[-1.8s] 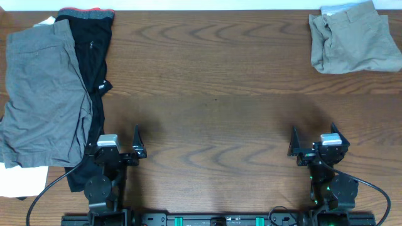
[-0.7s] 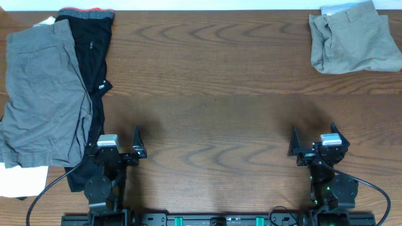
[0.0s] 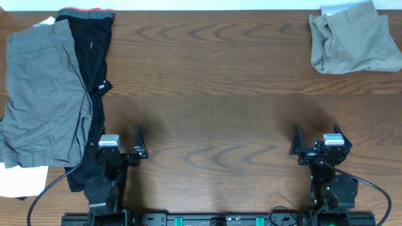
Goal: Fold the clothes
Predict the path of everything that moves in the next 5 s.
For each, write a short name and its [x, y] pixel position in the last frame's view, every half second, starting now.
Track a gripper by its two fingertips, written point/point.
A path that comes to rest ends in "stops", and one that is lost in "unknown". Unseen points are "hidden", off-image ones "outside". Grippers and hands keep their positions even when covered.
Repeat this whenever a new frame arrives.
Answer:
gray shorts: [45, 99] [45, 99] [45, 99] [45, 99] [45, 99] [45, 99] [45, 99] [45, 99] [46, 92] [57, 86] [64, 85]
robot's left gripper: [107, 126]/[140, 126] [106, 115]/[140, 116] [99, 86]/[133, 83] [97, 58]/[131, 58] [59, 59]/[87, 49] [63, 68]/[84, 59] [73, 75]/[84, 70] [72, 75]/[72, 75] [52, 56]/[53, 55] [120, 21]/[120, 21] [119, 42]/[143, 40]
robot's right gripper: [297, 126]/[332, 125] [300, 117]/[338, 114] [288, 73]/[323, 64] [270, 54]/[297, 47] [266, 55]/[292, 48] [271, 62]/[288, 59] [273, 60]/[287, 57] [273, 60]/[287, 57] [274, 58]/[289, 55] [279, 58]/[290, 56] [288, 59]/[305, 60]

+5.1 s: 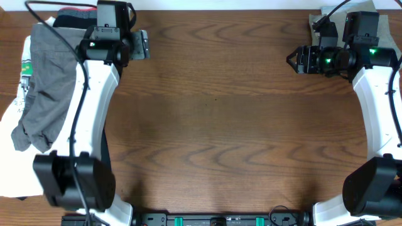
gray shorts: [64, 85] [64, 85] [64, 85] [91, 76] [118, 68] [167, 73] [188, 77] [191, 81] [192, 82] [191, 81] [221, 88]
robot's left gripper: [114, 47]/[144, 45] [99, 67]/[129, 68] [90, 74]/[115, 74] [101, 75]/[102, 75] [154, 43]/[155, 43] [212, 77]/[221, 83] [222, 99]/[240, 113] [191, 71]/[218, 81] [134, 57]/[165, 57] [128, 60]/[158, 59] [128, 60]/[158, 60]
robot's right gripper: [287, 59]/[305, 60] [283, 61]/[302, 61] [279, 63]/[299, 63] [279, 65]/[298, 65] [279, 65]/[299, 65] [288, 60]/[308, 61] [289, 46]/[312, 46] [289, 26]/[312, 27] [233, 45]/[251, 43] [226, 58]/[228, 58] [268, 62]/[268, 62]

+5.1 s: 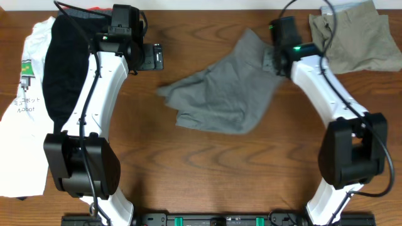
gray shorts: [229, 89] [236, 93] [236, 93] [236, 93] [237, 92] [237, 91] [234, 93] [244, 100] stops
robot's left gripper: [128, 60]/[158, 59] [128, 60]/[158, 59] [128, 61]/[158, 60] [127, 63]/[158, 62] [127, 64]/[158, 63] [127, 63]/[158, 62] [121, 56]/[151, 53] [122, 57]/[152, 54] [147, 79]/[174, 80] [168, 100]/[187, 101] [192, 97]/[204, 99]
robot's right gripper: [272, 61]/[281, 62] [260, 27]/[281, 26] [251, 37]/[270, 35] [253, 37]/[266, 35] [261, 42]/[261, 42] [287, 35]/[287, 35] [277, 67]/[277, 67] [310, 113]/[310, 113] [306, 116]/[306, 116] [305, 112]/[305, 112] [305, 112]/[305, 112]

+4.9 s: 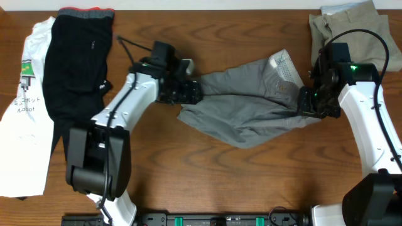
gray shorts: [246, 102] [246, 102] [227, 64] [222, 48] [218, 32] [210, 15] [220, 38] [225, 58] [223, 66] [221, 74] [218, 81]
robot's left gripper: [187, 96]/[203, 98] [194, 100]/[195, 100] [163, 28]/[164, 28] [141, 4]/[142, 4] outside outside [159, 23]/[160, 23] [166, 64]/[167, 65] [154, 83]/[165, 85] [156, 91]/[169, 93] [150, 79]/[165, 80]
robot's right gripper: [305, 112]/[305, 112] [305, 109]/[305, 109] [303, 48]/[303, 48] [321, 10]/[321, 10] outside outside [297, 11]/[297, 11] [292, 50]/[293, 50] [286, 78]/[293, 79] [281, 81]/[288, 81] [264, 91]/[276, 91]

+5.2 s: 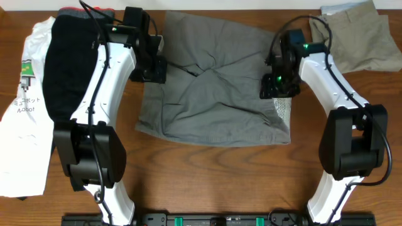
gray shorts: [217, 84] [217, 84] [218, 84] [229, 86] [239, 90] [242, 92] [242, 92] [242, 92] [232, 89] [206, 82] [201, 80]
robot's left gripper: [151, 77]/[166, 78] [151, 76]/[166, 77] [151, 76]/[166, 77] [151, 76]/[166, 77] [148, 76]/[169, 78] [154, 56]/[176, 59] [195, 44]/[203, 48] [201, 53]/[209, 56] [189, 50]/[198, 53] [147, 44]/[161, 46] [136, 44]/[162, 46]
robot's right gripper: [261, 96]/[274, 96] [266, 97]/[276, 98] [267, 96]/[267, 96] [302, 95]/[302, 95] [312, 109]/[321, 114] [308, 79]/[323, 84] [311, 82]/[315, 83] [305, 81]/[308, 82] [302, 82]/[306, 83] [301, 82]/[307, 83] [286, 73]/[314, 79]

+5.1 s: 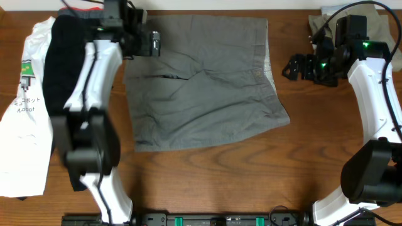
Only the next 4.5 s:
robot's left gripper: [133, 42]/[160, 44] [123, 90]/[155, 88] [127, 142]/[156, 130] [132, 154]/[158, 143] [145, 147]/[146, 147] stops
robot's right gripper: [283, 73]/[309, 78] [284, 87]/[310, 91] [286, 95]/[314, 100] [276, 106]/[300, 109] [275, 113]/[295, 116] [281, 111]/[298, 113] [279, 116]/[283, 117] [272, 118]/[284, 118] [273, 125]/[281, 125] [281, 130]/[281, 130]

